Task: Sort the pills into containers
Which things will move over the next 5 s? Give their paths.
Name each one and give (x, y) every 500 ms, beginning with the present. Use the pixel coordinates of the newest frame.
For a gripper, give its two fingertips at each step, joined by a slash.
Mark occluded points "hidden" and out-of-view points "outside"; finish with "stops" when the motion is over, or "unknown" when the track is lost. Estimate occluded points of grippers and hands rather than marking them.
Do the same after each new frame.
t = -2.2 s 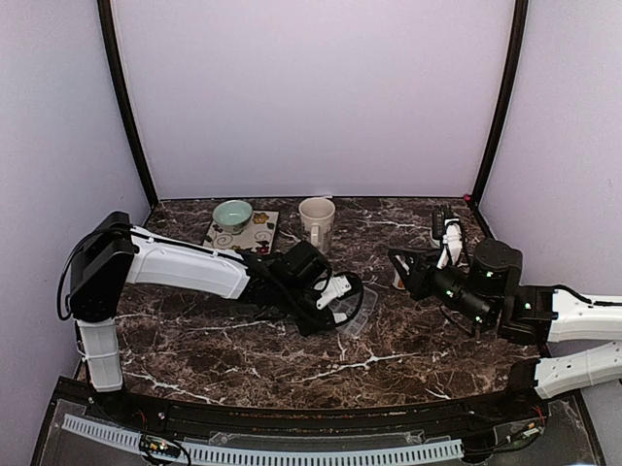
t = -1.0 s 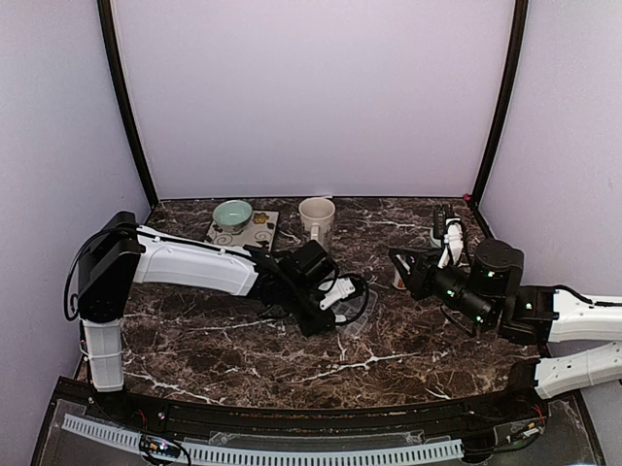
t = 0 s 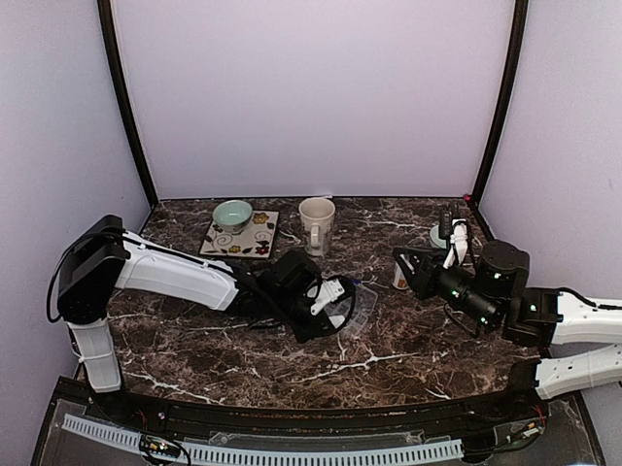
small white pill bottle: (333, 319) (331, 310) (329, 291) (329, 274) (328, 277) (328, 279) (328, 279) (326, 278) (321, 274) (313, 270) (308, 266)
robot's left gripper: (328, 322)/(332, 329) (325, 313)/(329, 320) (325, 290)/(330, 298) (326, 274)/(330, 283) (323, 275)/(327, 284) (324, 282)/(327, 292) (323, 280)/(326, 290) (322, 278)/(325, 288) (313, 277)/(316, 287) (308, 271)/(311, 281) (305, 267)/(308, 278)
robot's right gripper: (396, 249)/(404, 248) (394, 250)/(402, 249) (383, 253)/(391, 251) (363, 238)/(369, 237) (346, 246)/(352, 245) (337, 253)/(343, 253) (332, 259)/(338, 259) (331, 260)/(337, 260) (373, 248)/(381, 249) (399, 320)/(409, 319) (393, 334)/(402, 333)

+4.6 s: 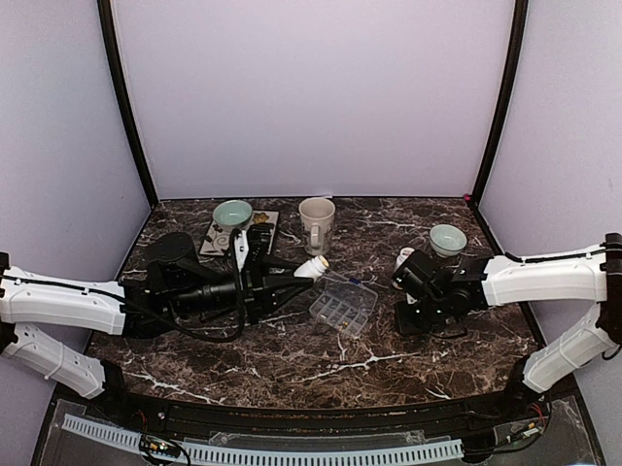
white bottle cap: hidden hidden hidden hidden hidden hidden hidden hidden (360, 246) (350, 248) (340, 261)
robot's right gripper: (398, 326)/(407, 325) (392, 335)/(402, 334) (389, 336)/(404, 334) (394, 338)/(410, 335) (394, 339)/(408, 336) (393, 339)/(406, 337) (394, 339)/(403, 337) (384, 314)/(393, 313) (364, 244)/(371, 245) (350, 242)/(355, 244) (341, 260)/(346, 261)

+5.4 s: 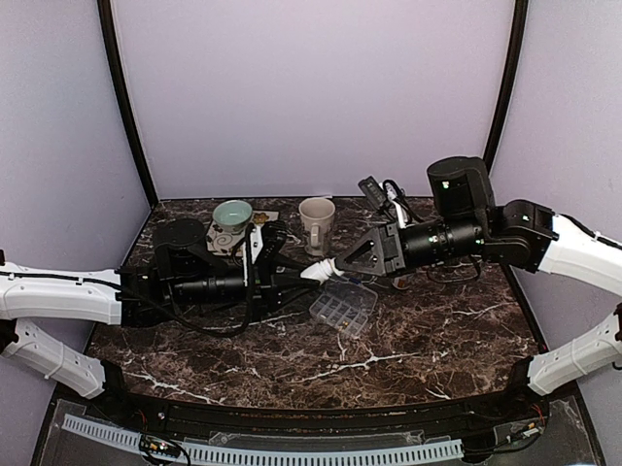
small white pill bottle: (317, 272) (317, 274) (317, 277) (317, 281) (316, 279) (316, 275) (315, 271) (315, 267) (312, 257) (308, 247) (314, 255)
white bottle cap: (336, 266) (332, 268) (330, 271) (330, 275) (329, 273) (328, 269) (327, 265) (327, 260) (322, 249) (318, 238) (324, 245)
robot's left gripper: (314, 272)/(317, 283) (315, 275)/(317, 285) (315, 277)/(317, 288) (315, 281)/(317, 293) (314, 278)/(315, 290) (314, 276)/(316, 288) (313, 272)/(316, 283) (311, 265)/(317, 277) (305, 252)/(313, 263) (299, 242)/(308, 252) (314, 254)/(322, 267)
robot's right gripper: (337, 264)/(342, 265) (332, 265)/(338, 266) (331, 268)/(336, 268) (330, 274)/(335, 274) (330, 273)/(333, 273) (329, 271)/(333, 271) (325, 265)/(331, 268) (324, 258)/(330, 264) (319, 241)/(324, 251) (311, 229)/(318, 238) (305, 231)/(319, 246)

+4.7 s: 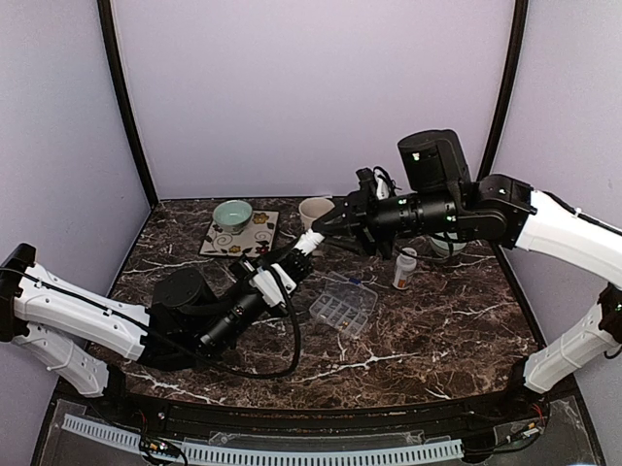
small white pill bottle: (307, 244) (318, 261) (319, 266) (318, 267) (318, 269) (318, 273) (317, 279) (316, 279) (317, 269) (320, 264) (338, 264)
white bottle cap: (316, 234) (328, 252) (330, 257) (330, 260) (331, 262) (331, 267) (330, 273) (328, 274) (329, 264) (330, 259) (347, 259)
robot's left gripper: (300, 243)/(309, 253) (312, 257)/(320, 269) (302, 250)/(309, 262) (315, 266)/(317, 278) (315, 269)/(316, 281) (318, 275)/(318, 287) (318, 278)/(317, 290) (315, 277)/(316, 289) (319, 268)/(322, 281) (318, 265)/(324, 277) (328, 260)/(335, 274)
robot's right gripper: (312, 229)/(320, 239) (311, 222)/(326, 238) (343, 206)/(358, 212) (356, 231)/(367, 223) (334, 269)/(343, 256) (330, 273)/(340, 260) (328, 275)/(333, 267) (324, 274)/(329, 270) (320, 262)/(329, 263) (322, 260)/(333, 264) (305, 216)/(325, 225)

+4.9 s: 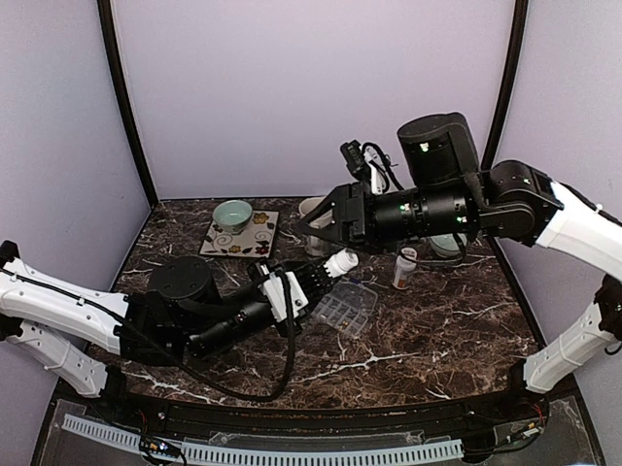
small white pill bottle: (338, 264) (333, 267) (329, 270) (326, 271) (324, 272) (322, 261) (326, 247) (322, 237) hidden (350, 253) hidden
white bottle cap: (347, 259) (343, 261) (339, 263) (337, 265) (337, 265) (332, 259) hidden hidden hidden hidden hidden
robot's left gripper: (329, 258)/(336, 271) (311, 245)/(316, 257) (325, 270)/(326, 282) (324, 271)/(325, 282) (324, 272)/(325, 284) (318, 266)/(322, 279) (316, 250)/(323, 261) (305, 232)/(324, 255) (278, 218)/(311, 251) (253, 219)/(288, 243) (240, 226)/(273, 243)
robot's right gripper: (301, 224)/(322, 233) (343, 207)/(359, 206) (337, 245)/(353, 233) (325, 264)/(340, 250) (326, 267)/(333, 261) (316, 261)/(325, 260) (316, 249)/(328, 252) (307, 235)/(317, 239) (313, 241)/(324, 243) (392, 234)/(403, 235) (446, 254)/(457, 255)

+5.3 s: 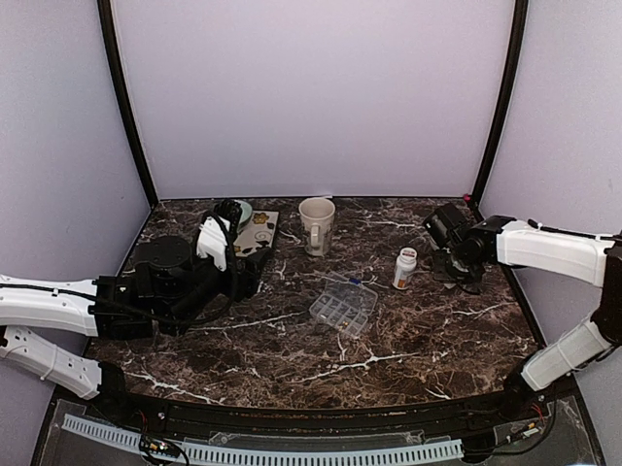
robot's left gripper: (236, 234)/(269, 250) (238, 238)/(269, 254) (239, 238)/(270, 255) (241, 239)/(272, 256) (241, 240)/(272, 256) (250, 258)/(275, 272) (278, 298)/(281, 300) (302, 320)/(302, 320) (314, 332)/(314, 332) (312, 334)/(312, 334) (313, 329)/(314, 329)
robot's right gripper: (449, 271)/(458, 272) (439, 268)/(449, 269) (435, 271)/(443, 272) (432, 271)/(445, 272) (432, 265)/(447, 267) (427, 238)/(444, 241) (381, 236)/(391, 236) (363, 263)/(371, 262) (358, 270)/(367, 268) (357, 276)/(365, 274) (354, 281)/(363, 280)

